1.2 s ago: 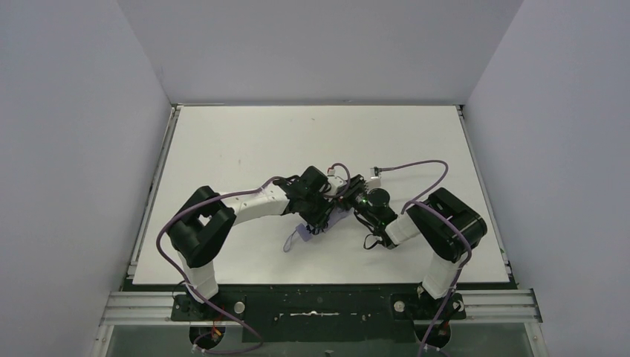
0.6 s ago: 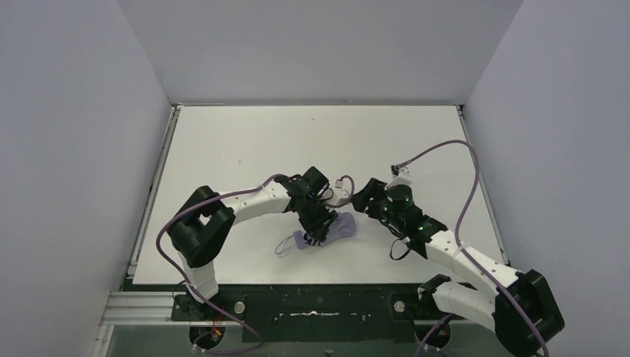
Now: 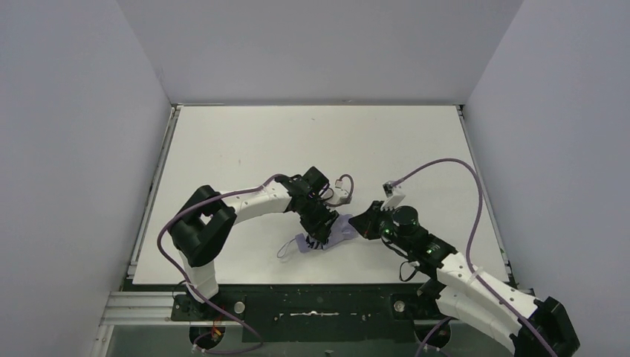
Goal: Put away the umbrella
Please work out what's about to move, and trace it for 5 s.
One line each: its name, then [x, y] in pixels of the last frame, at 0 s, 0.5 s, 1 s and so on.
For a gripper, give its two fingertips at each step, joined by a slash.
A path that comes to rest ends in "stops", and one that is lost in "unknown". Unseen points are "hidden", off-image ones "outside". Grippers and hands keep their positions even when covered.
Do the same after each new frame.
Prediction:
folded lavender umbrella: [330, 233] [330, 232] [329, 231] [329, 231] [331, 231] [332, 232] [332, 232] [332, 232] [332, 231] [332, 226] [325, 217]
robot's left gripper: [321, 236]/[325, 242] [327, 237]/[333, 241] [328, 237]/[333, 241] [327, 236]/[332, 240] [324, 236]/[328, 242] [316, 210]/[327, 226] [283, 224]/[284, 225] [284, 243]/[285, 243] [295, 244]/[297, 244] [302, 230]/[304, 231] [280, 204]/[288, 206]
robot's right gripper: [349, 220]/[351, 220] [339, 218]/[341, 218] [335, 222]/[337, 222] [336, 221]/[337, 222] [355, 215]/[357, 216] [376, 219]/[378, 219] [375, 222]/[378, 222] [366, 226]/[369, 225] [363, 232]/[365, 231] [359, 234]/[361, 233] [355, 205]/[365, 203]

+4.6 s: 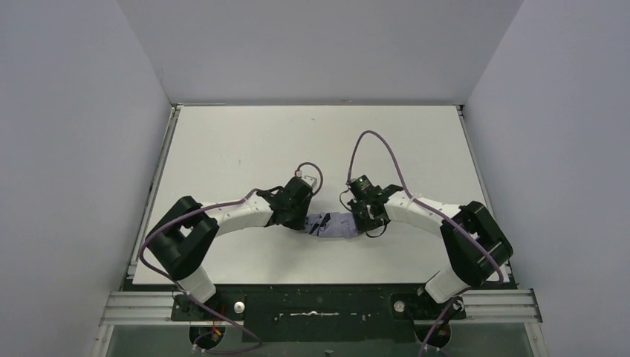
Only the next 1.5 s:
robot's left gripper: [302, 225]/[303, 226] [271, 196]/[282, 198] [215, 206]/[241, 208] [200, 220]/[229, 220]
robot's right gripper: [358, 231]/[360, 231] [362, 199]/[376, 196] [388, 188]/[419, 184] [412, 198]/[450, 197]

